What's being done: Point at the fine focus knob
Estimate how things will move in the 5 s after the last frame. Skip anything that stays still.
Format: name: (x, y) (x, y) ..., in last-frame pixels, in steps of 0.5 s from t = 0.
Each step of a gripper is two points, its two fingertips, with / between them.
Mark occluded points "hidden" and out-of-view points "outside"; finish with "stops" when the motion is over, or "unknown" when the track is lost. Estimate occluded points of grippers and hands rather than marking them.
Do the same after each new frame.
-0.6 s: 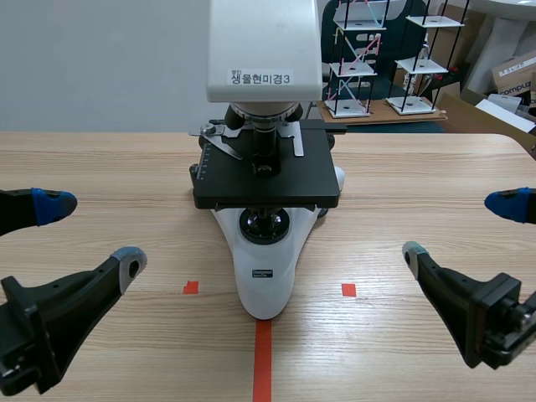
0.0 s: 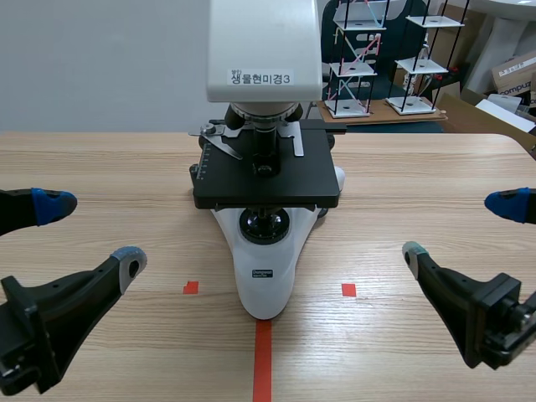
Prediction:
robot's right gripper: (418, 253)/(495, 205) (445, 236)/(471, 219) (468, 215)/(469, 214) (501, 209)/(502, 209) (514, 174)/(514, 174) (494, 127)/(494, 127) (429, 130)/(429, 130) (409, 129)/(409, 129) stops

